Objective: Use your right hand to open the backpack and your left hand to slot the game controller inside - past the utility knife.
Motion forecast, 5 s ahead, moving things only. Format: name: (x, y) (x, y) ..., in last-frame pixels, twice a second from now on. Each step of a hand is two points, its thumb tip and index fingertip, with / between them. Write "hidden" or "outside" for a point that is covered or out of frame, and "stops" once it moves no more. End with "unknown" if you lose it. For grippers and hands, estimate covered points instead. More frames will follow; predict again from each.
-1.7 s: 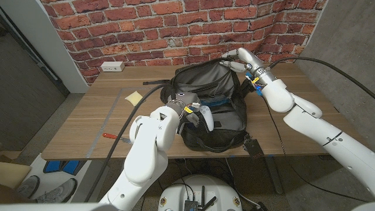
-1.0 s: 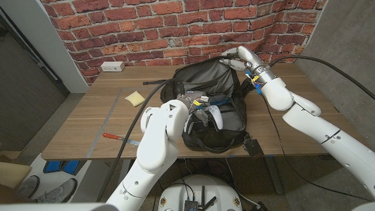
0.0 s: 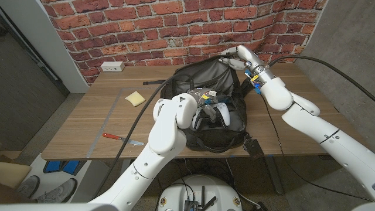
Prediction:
left robot hand: (214, 121)/(216, 104) (216, 120)/(218, 103) (215, 117)/(218, 102) (214, 116)/(217, 101) (213, 114)/(217, 100) (213, 113)/(217, 100) (214, 112)/(218, 100) (216, 114)/(219, 100) (217, 115)/(221, 101) (218, 117)/(221, 102) (218, 119)/(220, 103)

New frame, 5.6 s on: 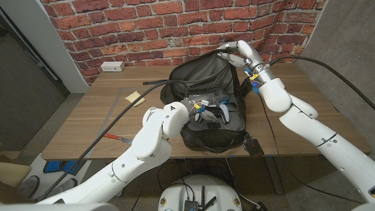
left robot hand: (218, 121)/(219, 104) (217, 123)/(219, 106) (215, 122)/(218, 106) (213, 119)/(215, 104) (210, 115)/(212, 103) (202, 111)/(204, 102) (193, 106)/(196, 101) (185, 105)/(188, 101) (177, 104)/(180, 100) (172, 103)/(175, 99) (167, 102)/(171, 97)

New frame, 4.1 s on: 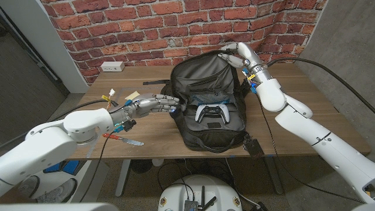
left robot hand: (175, 104)/(179, 100) (171, 103)/(174, 98) (166, 101)/(170, 97) (162, 100)/(165, 95) (157, 99)/(160, 93) (152, 98)/(155, 91) (147, 96)/(151, 87) (145, 94)/(149, 86) (144, 92)/(149, 84) stops
right robot hand: (219, 55)/(221, 49) (219, 57)/(222, 50) (220, 58)/(223, 52) (221, 61)/(223, 55) (221, 65)/(222, 59) (222, 69)/(222, 64) (221, 73)/(221, 68) (223, 77)/(223, 73) (227, 83)/(226, 78) (231, 89)/(230, 84) (232, 96)/(230, 91)

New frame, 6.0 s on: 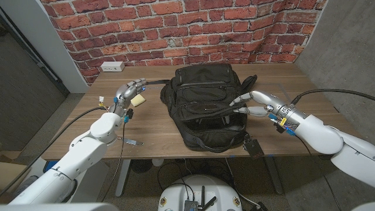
right robot hand: (234, 111)/(230, 105) (235, 118)/(229, 107) (237, 121)/(229, 105) (239, 124)/(230, 104) (243, 125)/(232, 103) (245, 124)/(234, 101) (245, 118)/(237, 96) (246, 112)/(240, 91) (246, 104)/(243, 86) (246, 97)/(245, 80) (247, 89)/(248, 76)

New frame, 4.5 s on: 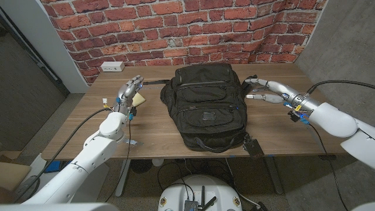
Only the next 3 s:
right robot hand: (246, 97)/(245, 80) (247, 89)/(248, 76) (248, 82)/(250, 70) (248, 78)/(251, 68) (251, 76)/(254, 68) (253, 79)/(257, 69) (256, 81)/(260, 70)

